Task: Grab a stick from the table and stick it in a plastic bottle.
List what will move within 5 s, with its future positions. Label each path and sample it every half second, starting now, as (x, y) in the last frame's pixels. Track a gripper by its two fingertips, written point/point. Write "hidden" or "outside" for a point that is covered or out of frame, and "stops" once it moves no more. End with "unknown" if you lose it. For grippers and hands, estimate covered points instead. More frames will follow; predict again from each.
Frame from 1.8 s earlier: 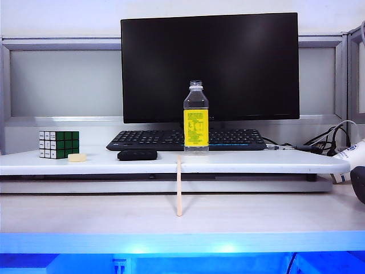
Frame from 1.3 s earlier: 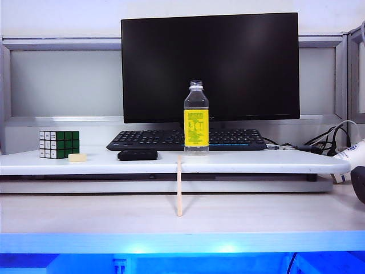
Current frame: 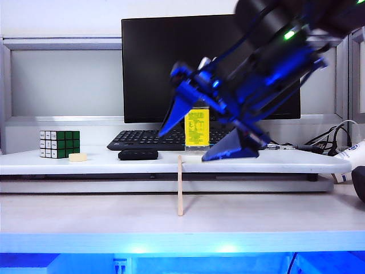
wooden stick: (179, 186) (179, 186) (179, 186) (177, 185) (177, 182) (178, 170) (174, 125) (173, 83) (189, 60) (200, 43) (194, 39)
robot's left gripper: outside outside outside outside outside outside outside (1, 114)/(1, 114) (3, 99)/(3, 99) (4, 78)/(4, 78) (4, 74)/(4, 74)
robot's right gripper: (162, 133)/(202, 159) (154, 168)/(194, 187) (161, 175)/(184, 186) (174, 180)/(176, 181) (177, 180)/(177, 180) (177, 170)/(177, 170) (174, 119)/(174, 119) (173, 77)/(173, 77) (190, 56)/(190, 56) (204, 35)/(204, 35) (194, 30)/(194, 30)

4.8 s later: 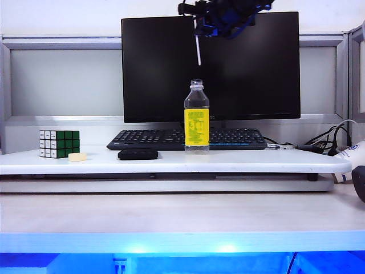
wooden stick: (197, 38) (192, 43) (198, 51) (198, 51) (195, 54) (192, 60) (194, 87) (197, 130) stops
robot's left gripper: (4, 75)/(4, 75) (4, 70)/(4, 70) (3, 69)/(3, 69) (3, 69)/(3, 69) (3, 69)/(3, 69) (1, 70)/(1, 70) (1, 70)/(1, 70) (1, 70)/(1, 70) outside outside outside
robot's right gripper: (197, 30)/(197, 30) (189, 40)/(189, 40) (199, 48)/(199, 48) (198, 49)/(198, 49) (195, 50)/(196, 50) (191, 52)/(191, 53) (189, 53)/(193, 54) (196, 49)/(197, 49) (211, 20)/(211, 20) (238, 16)/(238, 16) (290, 24)/(290, 24)

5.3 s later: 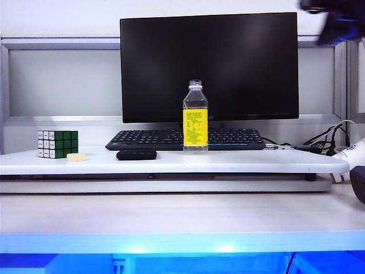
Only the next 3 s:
robot's right gripper: (323, 38)/(324, 38) (360, 45)/(360, 45) outside outside outside outside outside

